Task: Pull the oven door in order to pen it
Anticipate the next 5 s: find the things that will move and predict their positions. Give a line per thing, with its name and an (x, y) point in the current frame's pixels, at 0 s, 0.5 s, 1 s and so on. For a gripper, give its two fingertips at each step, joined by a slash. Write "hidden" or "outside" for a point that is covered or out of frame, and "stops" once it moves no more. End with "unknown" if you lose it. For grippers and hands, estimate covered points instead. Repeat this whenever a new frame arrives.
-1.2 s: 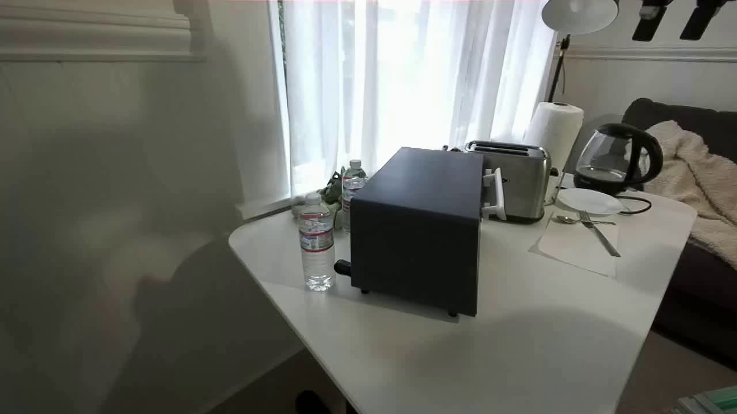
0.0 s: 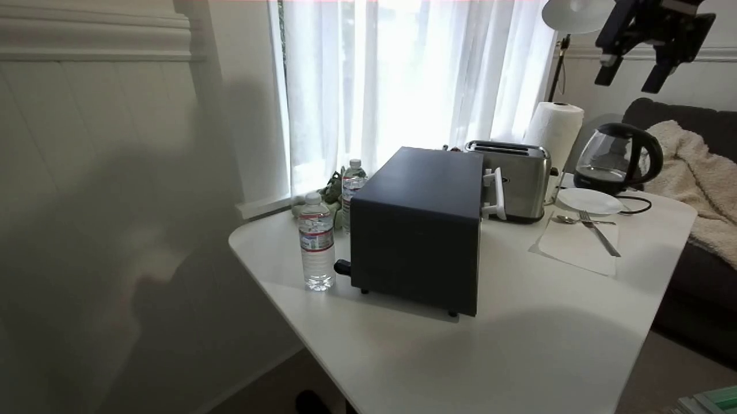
oven door with glass panel: (481, 229) (481, 229) (481, 229) (481, 229) (481, 229) (481, 229) (481, 229) (481, 229) (485, 229) (489, 230) (504, 235)
gripper: (646, 92)/(602, 85) (617, 143)/(571, 130) (595, 179)/(546, 161) (592, 197)/(541, 179) (576, 198)/(527, 177) (555, 210)/(509, 187) (539, 217)/(495, 190) (541, 230)/(496, 204) (545, 231)/(498, 204) (560, 233)/(517, 202) (585, 245)/(543, 212)

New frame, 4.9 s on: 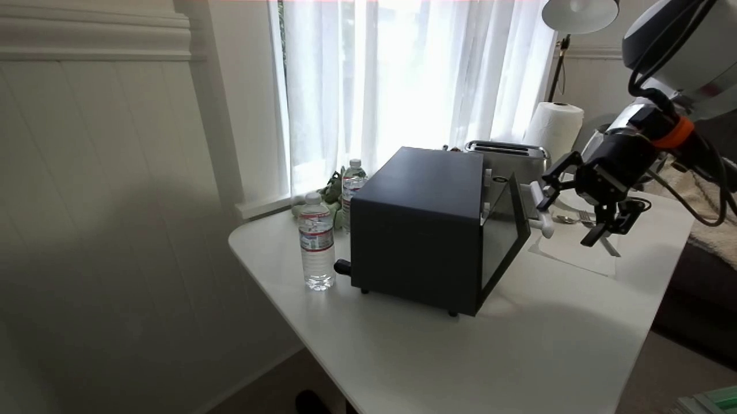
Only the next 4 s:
oven door with glass panel: (502, 235) (513, 241) (521, 249) (528, 258) (532, 268) (532, 276) stops
gripper: (584, 244)/(542, 211) (592, 253)/(552, 221) (602, 265)/(560, 234) (616, 266)/(573, 236) (623, 270)/(578, 243) (622, 276)/(575, 253) (601, 233)/(551, 223) (601, 149)/(550, 140) (619, 117)/(570, 104)

